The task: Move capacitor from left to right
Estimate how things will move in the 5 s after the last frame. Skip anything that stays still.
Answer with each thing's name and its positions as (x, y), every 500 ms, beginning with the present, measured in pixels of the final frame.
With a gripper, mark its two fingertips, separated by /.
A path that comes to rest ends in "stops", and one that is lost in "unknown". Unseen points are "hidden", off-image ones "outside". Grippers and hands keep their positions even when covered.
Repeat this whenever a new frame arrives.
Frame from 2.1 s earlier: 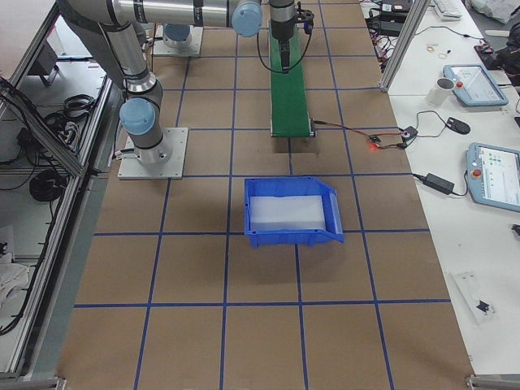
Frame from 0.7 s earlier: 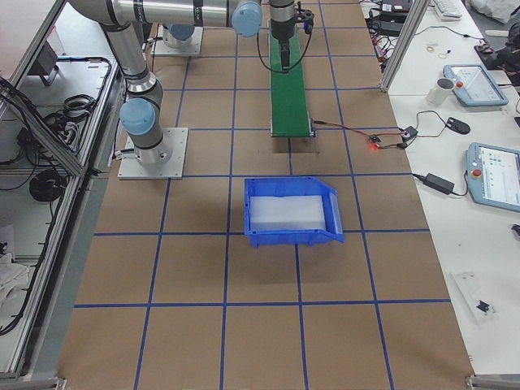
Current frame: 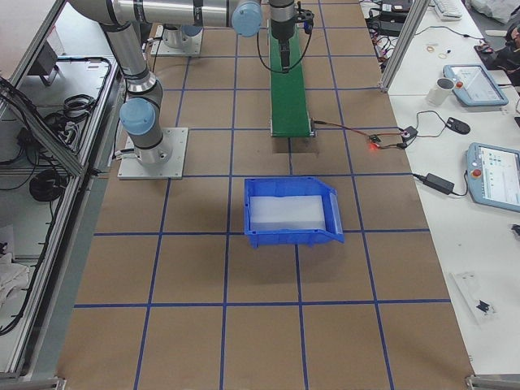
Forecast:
robot's left gripper: outside outside outside outside outside outside outside/(251, 3) stops

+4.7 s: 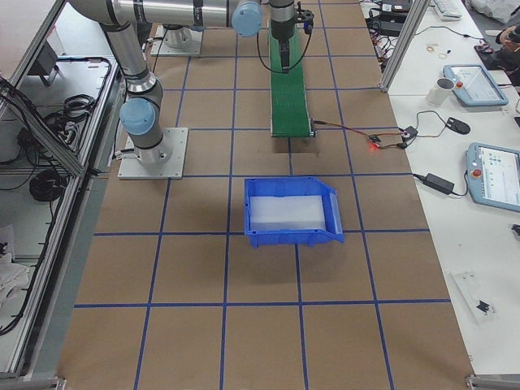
robot's left gripper: outside/(250, 5) outside/(250, 4) outside/(246, 3) outside outside outside (266, 0)/(266, 3) (273, 8)/(273, 11) (280, 17)/(280, 21) (281, 22)/(280, 26) (282, 24)/(282, 28)

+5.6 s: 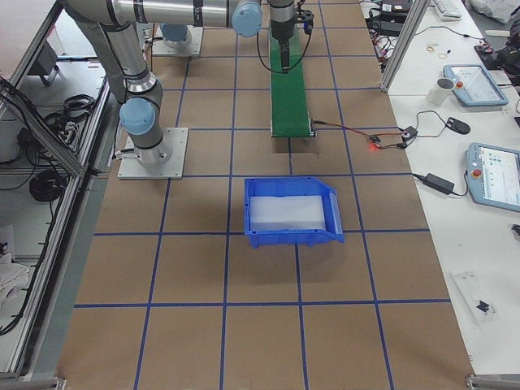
robot's left gripper: (282, 25)/(282, 28) (281, 25)/(281, 29) (284, 12)/(285, 22) outside/(292, 6) outside/(285, 3) outside outside/(261, 2) outside/(259, 0) outside stops
robot's right gripper: (284, 58)/(285, 74) (284, 58)/(285, 74) (284, 58)/(285, 73) (285, 58)/(286, 73) (284, 58)/(285, 74) (283, 60)/(285, 75) (279, 64)/(280, 79) (281, 73)/(282, 90) (286, 77)/(287, 94) (289, 80)/(290, 98) (288, 84)/(288, 101)

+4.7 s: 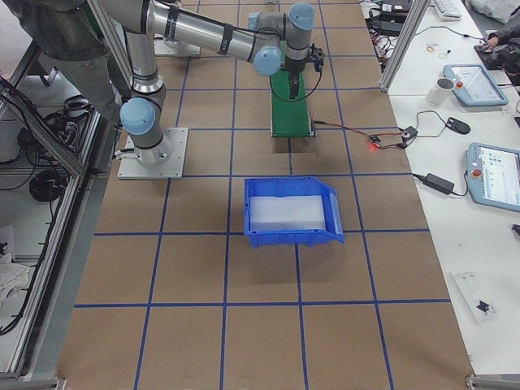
small dark cylindrical capacitor: hidden hidden hidden hidden hidden (288, 95) (289, 98) (289, 104) (290, 108) (294, 109) (298, 109)
robot's right gripper: (291, 81)/(292, 98) (285, 84)/(286, 102) (285, 85)/(286, 103) (287, 88)/(287, 105) (289, 88)/(289, 105) (291, 89)/(292, 107) (291, 92)/(291, 109) (290, 95)/(291, 111) (290, 103)/(290, 114) (288, 109)/(288, 116) (294, 109)/(295, 114)

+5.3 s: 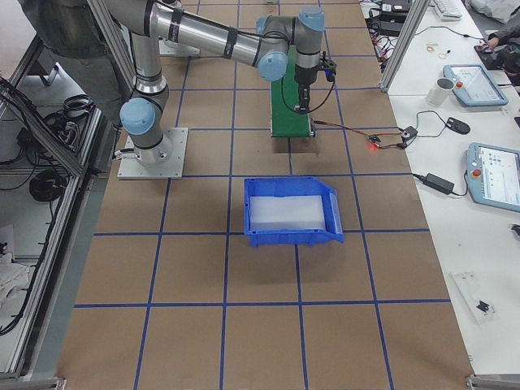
small dark cylindrical capacitor: (301, 110) (293, 145) (286, 179) (290, 199) (293, 207) (296, 214) (301, 215) stops
robot's right gripper: (301, 108)/(302, 114) (299, 142)/(300, 148) (285, 177)/(287, 184) (290, 200)/(291, 208) (286, 208)/(287, 216) (295, 211)/(296, 219) (300, 206)/(302, 221) (308, 188)/(311, 211) (303, 146)/(305, 167) (301, 94)/(302, 112) (292, 67)/(292, 84)

